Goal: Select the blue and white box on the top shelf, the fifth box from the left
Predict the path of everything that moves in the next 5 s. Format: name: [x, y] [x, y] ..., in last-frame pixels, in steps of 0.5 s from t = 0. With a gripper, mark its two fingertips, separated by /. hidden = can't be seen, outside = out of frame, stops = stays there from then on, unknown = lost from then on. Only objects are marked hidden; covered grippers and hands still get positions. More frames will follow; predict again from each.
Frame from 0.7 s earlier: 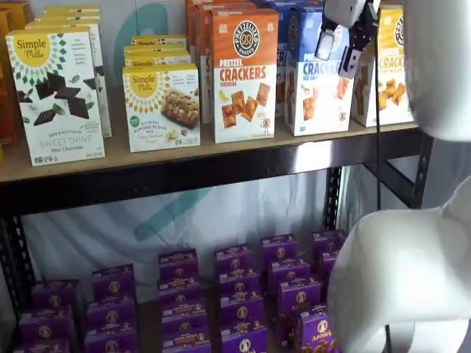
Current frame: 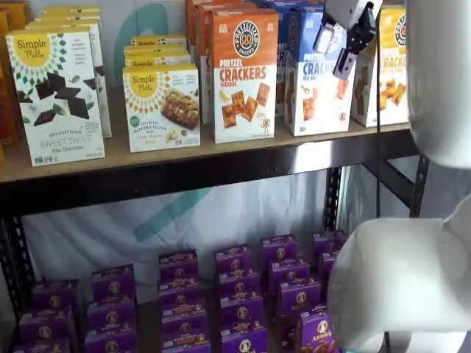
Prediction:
robot gripper: [319, 51]/[340, 77] [317, 27]/[331, 56] [316, 12]/[324, 40] [317, 10]/[322, 31] [317, 10]/[322, 25] [317, 13]/[323, 26] [318, 20]/[325, 31] [319, 25]/[327, 36] [320, 28]/[330, 38] [320, 30]/[329, 41] [320, 32]/[328, 43]

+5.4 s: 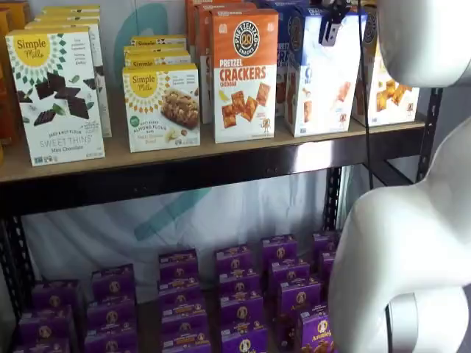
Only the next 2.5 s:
blue and white pretzel crackers box: [324, 71] [323, 71] [323, 70] [326, 71] [335, 77] [343, 83]
robot gripper: [319, 33]/[327, 45] [320, 34]/[327, 45] [321, 35]/[327, 45] [324, 36]/[331, 46] [332, 41]/[340, 51] [339, 46]/[347, 57]

